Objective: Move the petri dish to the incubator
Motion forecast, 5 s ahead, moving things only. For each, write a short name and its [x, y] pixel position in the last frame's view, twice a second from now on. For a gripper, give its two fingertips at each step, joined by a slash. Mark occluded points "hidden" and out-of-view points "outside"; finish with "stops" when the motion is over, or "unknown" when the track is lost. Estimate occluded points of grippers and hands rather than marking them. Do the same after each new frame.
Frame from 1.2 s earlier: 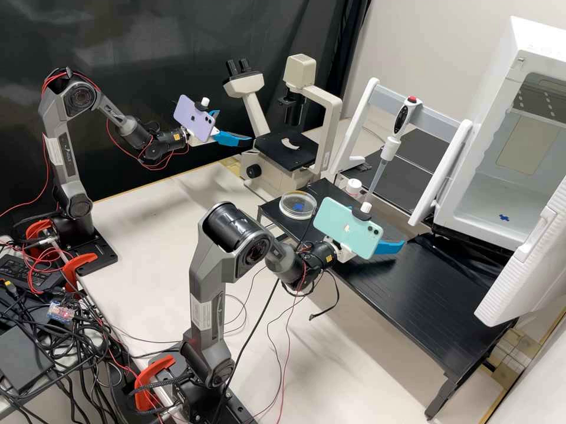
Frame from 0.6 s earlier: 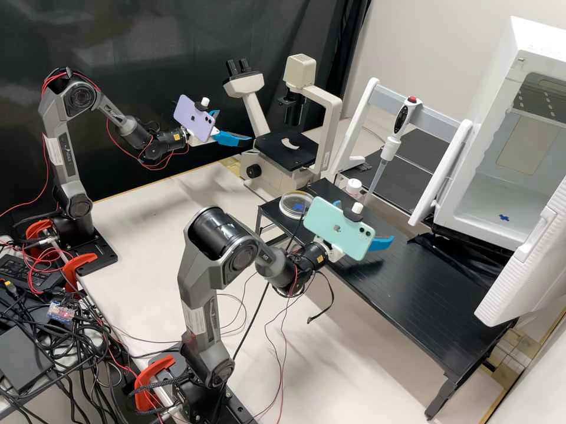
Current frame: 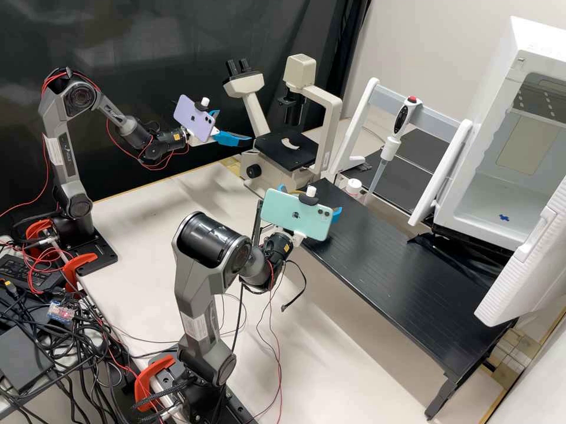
clear petri dish: [298, 205] [298, 205] [300, 204] [304, 203] [308, 205] [328, 212] [410, 225] [479, 230] [500, 227] [500, 223] [500, 219]
robot's right gripper: [341, 211]/[290, 189] [321, 212]/[292, 201] [325, 211]/[296, 200] [325, 211]/[296, 200] [326, 212]/[297, 200] [345, 219]/[316, 206] [434, 236]/[405, 214] [508, 246]/[479, 220] [520, 228]/[492, 203] [519, 222]/[490, 200] [520, 232]/[492, 209]

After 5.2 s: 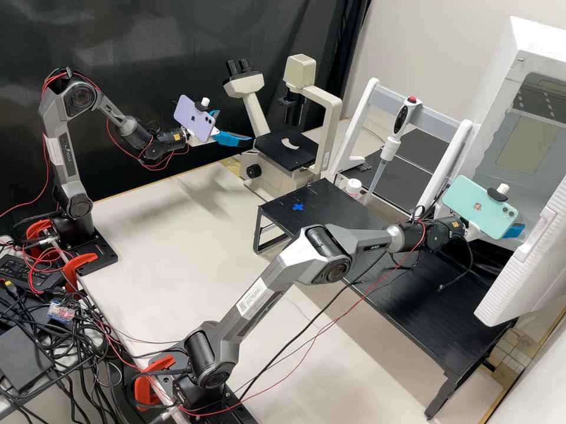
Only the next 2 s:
robot's right gripper: [530, 241]/[481, 202] [527, 242]/[478, 204] [525, 256]/[478, 211] [505, 251]/[454, 202] [435, 248]/[385, 200]

